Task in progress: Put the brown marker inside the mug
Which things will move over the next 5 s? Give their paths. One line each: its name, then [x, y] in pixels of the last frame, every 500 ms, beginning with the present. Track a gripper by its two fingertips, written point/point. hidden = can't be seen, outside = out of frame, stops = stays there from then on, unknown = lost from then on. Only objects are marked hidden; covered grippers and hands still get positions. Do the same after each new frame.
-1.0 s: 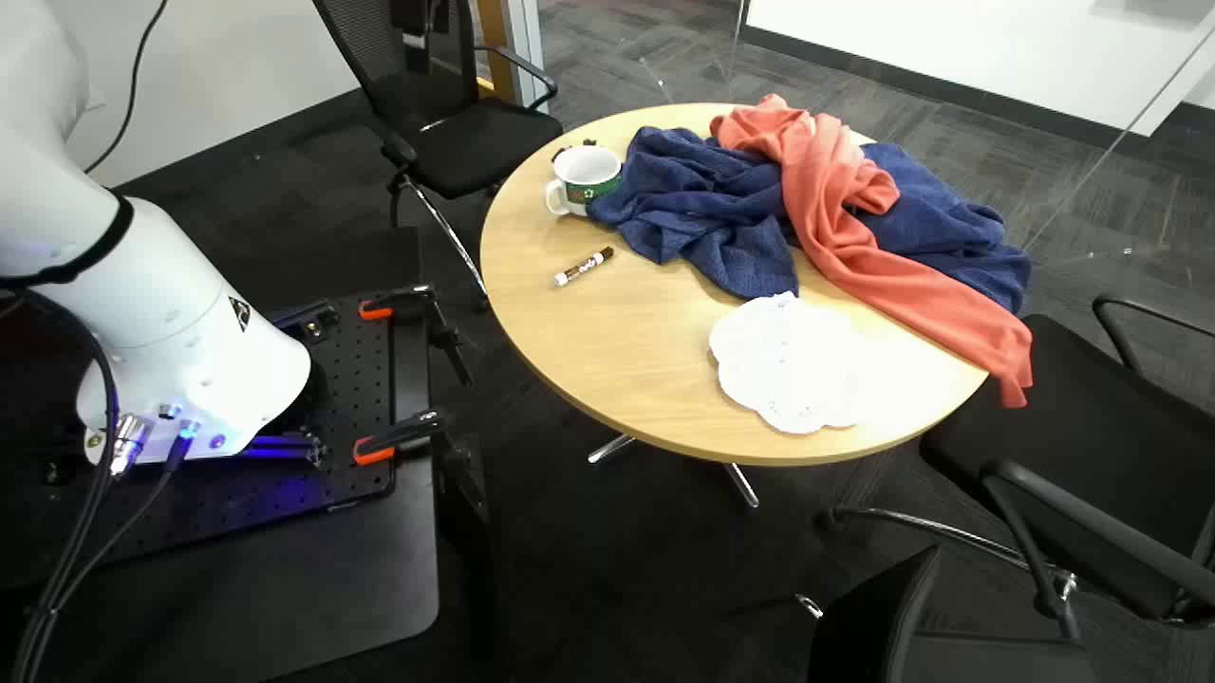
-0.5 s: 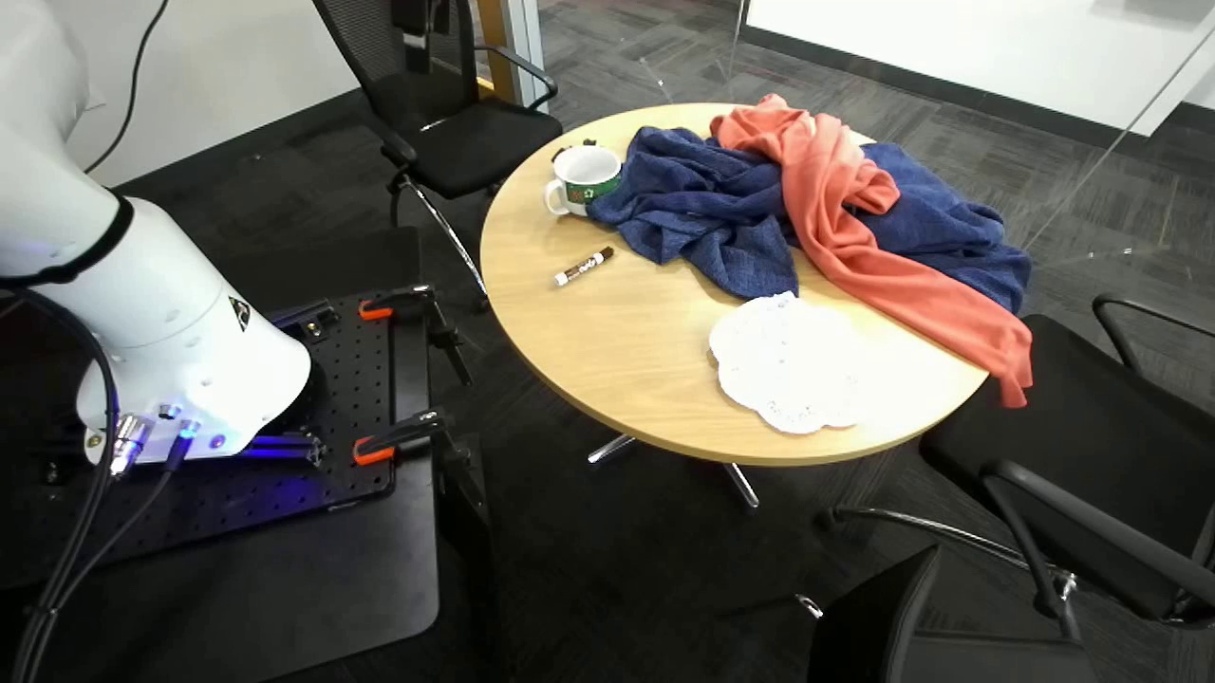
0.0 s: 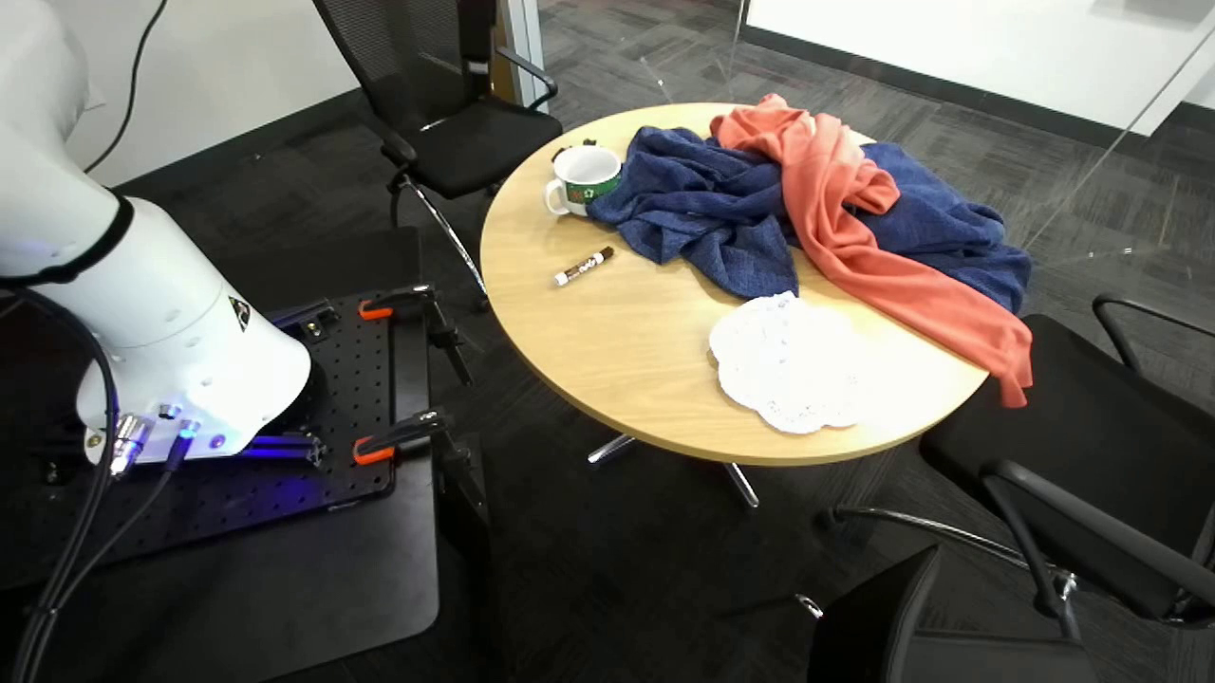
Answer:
brown-capped white marker: [583, 266] [583, 266] [583, 266] [583, 266] [583, 266] [583, 266] [583, 266] [585, 262] [588, 259] [592, 251] [601, 176]
gripper: [487, 93]/[488, 52] [556, 136]/[540, 95] [560, 143]/[544, 103] [578, 172]/[557, 136] [585, 223]/[563, 188] [592, 251]/[572, 218] [602, 264]/[582, 234] [605, 277]/[585, 248] [602, 277]/[592, 263] [610, 254]/[606, 248] [622, 173]/[617, 166]

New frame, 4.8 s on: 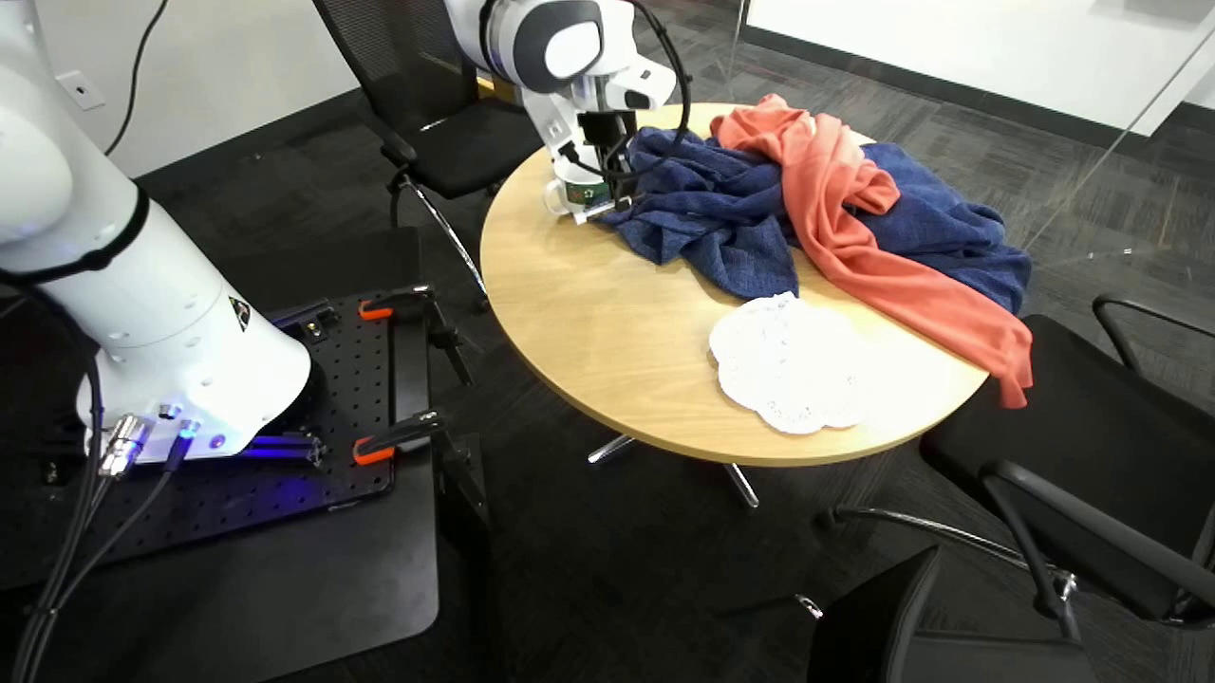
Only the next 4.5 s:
brown-capped white marker: [604, 209] [596, 131] [571, 110] [576, 114] [581, 120] [597, 131] [607, 129] [599, 142] [591, 155] [585, 165]
gripper: [623, 209]/[619, 202] [610, 128]/[604, 122] [592, 103]/[584, 97] [597, 101]/[589, 95] [595, 110]/[586, 105] [607, 125]/[598, 121] [620, 117]/[611, 114] [613, 134]/[604, 131] [620, 143]/[596, 132] [636, 105]/[594, 87]

